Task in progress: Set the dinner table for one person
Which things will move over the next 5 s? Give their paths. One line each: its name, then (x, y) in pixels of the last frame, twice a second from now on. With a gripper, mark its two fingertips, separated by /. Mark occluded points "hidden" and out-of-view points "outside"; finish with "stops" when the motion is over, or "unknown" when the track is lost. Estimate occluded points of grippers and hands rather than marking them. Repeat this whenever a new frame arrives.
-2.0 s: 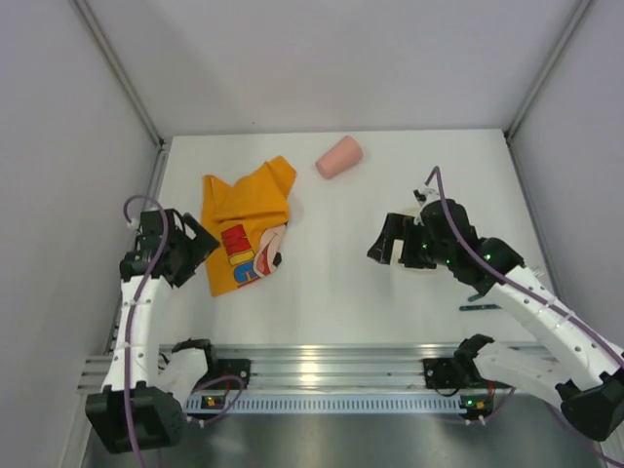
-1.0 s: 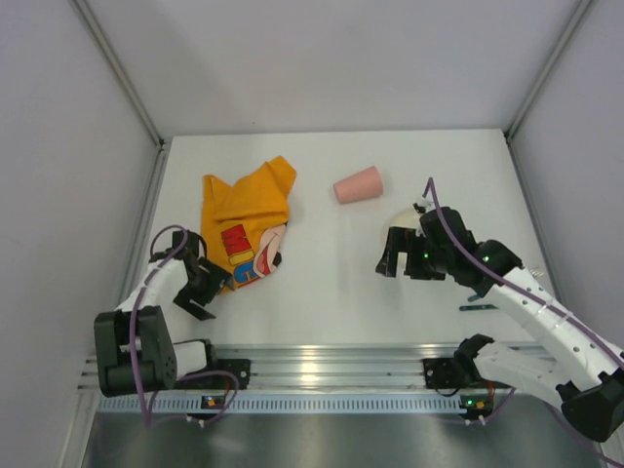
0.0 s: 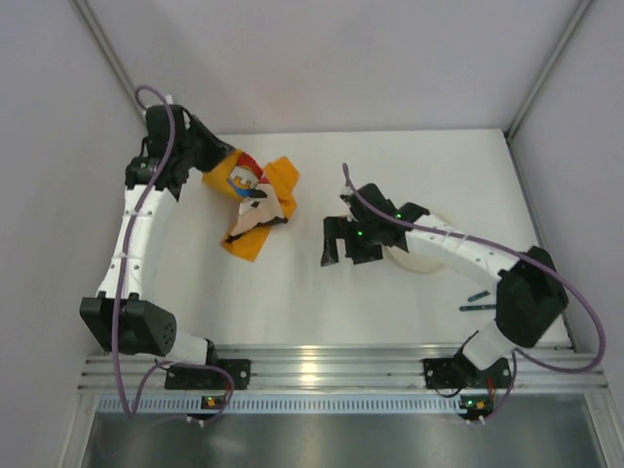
orange Mickey Mouse placemat: (253, 201) (244, 196) (244, 200) (242, 203) (242, 205) (246, 216) (252, 230) (252, 231) (245, 230) (227, 228) (226, 229)
pink cup: (363, 231) (355, 253) (341, 278) (321, 301) (287, 321) (256, 326) (234, 326) (227, 325) stops
robot's left gripper: (232, 150)/(232, 150) (225, 147)/(225, 147) (200, 159)/(200, 159) (200, 175)/(200, 175) (202, 185)/(202, 185) (220, 209)/(220, 209) (203, 212)/(203, 212) (206, 224)/(206, 224) (199, 208)/(199, 208) (194, 181)/(194, 181) (197, 185)/(197, 185)
robot's right gripper: (322, 263)/(352, 261) (239, 274)/(268, 264) (229, 264)/(258, 258) (242, 253)/(250, 252) (252, 253)/(252, 253) (326, 252)/(326, 252) (348, 256)/(365, 257) (306, 285)/(320, 284) (298, 278)/(309, 277) (293, 276)/(305, 276) (247, 297)/(259, 297)

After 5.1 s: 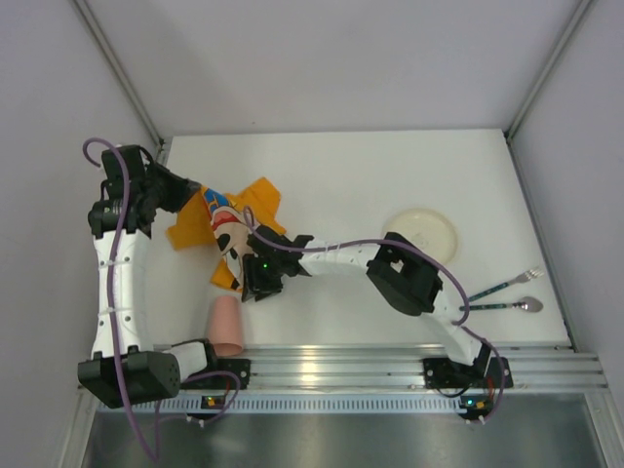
orange Mickey Mouse placemat: (226, 229) (226, 226) (227, 223) (234, 224) (250, 231) (246, 233) (242, 233) (241, 233) (246, 228) (281, 188) (299, 153)
robot's left gripper: (198, 185)/(198, 185) (199, 185)/(199, 185) (200, 185)/(200, 185) (202, 192)/(202, 192) (202, 184)/(202, 184) (200, 193)/(200, 193) (202, 194)/(202, 194) (205, 199)/(205, 199) (208, 198)/(208, 198) (194, 117)/(194, 117) (199, 160)/(199, 160)
robot's right gripper: (244, 299)/(255, 298) (239, 290)/(247, 290) (245, 283)/(245, 283) (280, 278)/(280, 278) (334, 272)/(334, 272) (322, 274)/(348, 274) (297, 275)/(320, 274) (294, 272)/(298, 272) (302, 270)/(303, 270) (394, 121)/(394, 121) (409, 197)/(409, 197)

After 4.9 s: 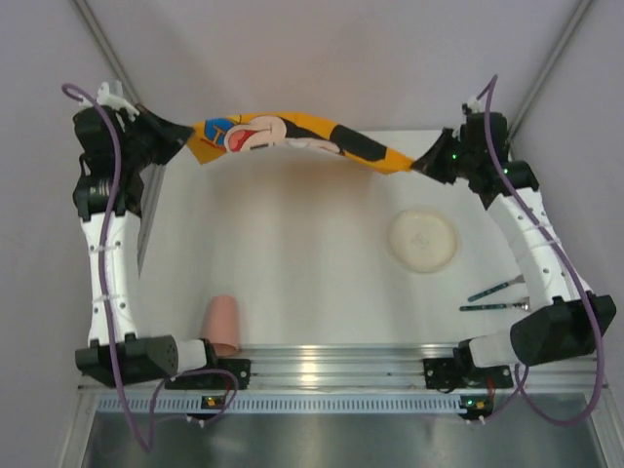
orange Mickey Mouse placemat: (298, 139) (299, 209) (300, 210) (300, 210) (301, 210) (302, 210) (311, 208) stops
pink cup: (222, 325) (218, 325) (210, 324) (203, 323) (196, 320) (188, 318) (189, 319) (197, 321) (202, 322) stops
robot's left gripper: (192, 129)/(192, 129) (194, 256)/(215, 232) (196, 235)/(212, 215) (228, 239)/(231, 235) (225, 260)/(225, 260) (216, 277)/(216, 277) (208, 284)/(208, 284) (207, 277)/(207, 277) (225, 242)/(230, 238) (241, 244)/(253, 234) (240, 257)/(252, 248)
robot's right gripper: (413, 165)/(413, 165) (384, 246)/(394, 251) (373, 229)/(400, 237) (355, 195)/(355, 195) (355, 193)/(355, 193) (366, 183)/(366, 183) (393, 175)/(393, 175) (391, 146)/(403, 160) (430, 174)/(454, 194) (432, 261)/(457, 285) (446, 267)/(454, 276)

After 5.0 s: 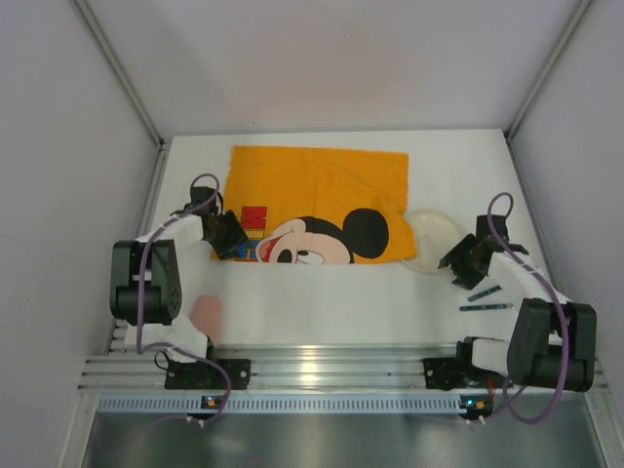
pink cup: (205, 323) (198, 321) (189, 319) (192, 320) (195, 320) (200, 322) (210, 323) (230, 325) (268, 334) (320, 350) (328, 352)
cream plate: (432, 241) (454, 211) (461, 162) (398, 180) (333, 200) (297, 211) stops
robot's left gripper: (240, 255)/(253, 246) (237, 263)/(250, 254) (244, 264)/(253, 258) (243, 243)/(254, 236) (221, 262)/(235, 251) (194, 299)/(212, 274) (172, 312)/(190, 284) (181, 336)/(196, 309) (271, 308)/(285, 284) (295, 245)/(313, 222) (234, 254)/(253, 231)
robot's right gripper: (442, 267)/(454, 280) (465, 256)/(465, 256) (495, 190)/(495, 191) (332, 210)/(333, 210) (318, 207)/(340, 216) (340, 216)/(367, 226) (359, 258)/(387, 268) (376, 258)/(402, 268) (384, 260)/(409, 271) (334, 326)/(357, 312) (306, 380)/(334, 352)

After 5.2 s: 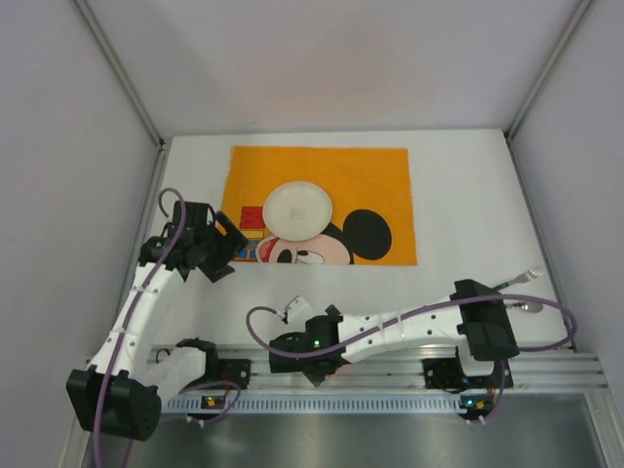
pink cup: (330, 353) (329, 349) (357, 248) (386, 150) (382, 158) stops
green-handled fork: (506, 285) (506, 285) (506, 285) (506, 285) (506, 285) (506, 285) (506, 285) (506, 285) (505, 283) (488, 250) (449, 219)
robot's left gripper: (234, 268)/(254, 246) (230, 278)/(251, 257) (231, 278)/(252, 256) (241, 242)/(263, 223) (252, 245)/(273, 228) (256, 243)/(277, 226) (262, 241)/(283, 225) (275, 249)/(296, 235) (275, 254)/(296, 240) (277, 244)/(298, 230) (347, 179)/(376, 179)
robot's right gripper: (323, 365)/(350, 339) (347, 326)/(348, 324) (396, 216)/(398, 215) (399, 154)/(401, 154) (395, 155)/(397, 156) (377, 153)/(406, 156) (508, 136)/(541, 159) (511, 258)/(533, 285) (497, 276)/(511, 294) (493, 269)/(493, 269) (444, 210)/(444, 211)

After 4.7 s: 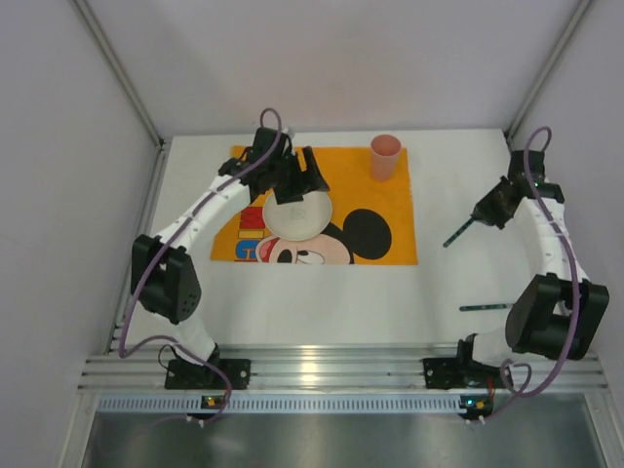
green-handled fork: (473, 219) (428, 219) hidden (416, 222) (411, 223) hidden hidden (244, 189) (244, 202) (244, 209) (244, 210)
robot's left gripper: (304, 198)/(328, 189) (368, 210)/(396, 220) (377, 231)/(400, 249) (388, 227)/(410, 244) (390, 242)/(403, 254) (386, 246)/(389, 249) (321, 203)/(324, 204) (246, 204)/(249, 203) (246, 223)/(249, 223) (237, 226)/(249, 224) (233, 226)/(246, 223)
robot's right gripper: (477, 218)/(478, 218) (416, 218)/(417, 219) (416, 223)/(417, 224) (416, 225)/(416, 225) (411, 223)/(412, 224) (406, 225)/(410, 229) (394, 206)/(425, 223) (402, 232)/(434, 249) (410, 243)/(442, 259) (423, 250)/(454, 268) (451, 257)/(481, 281)

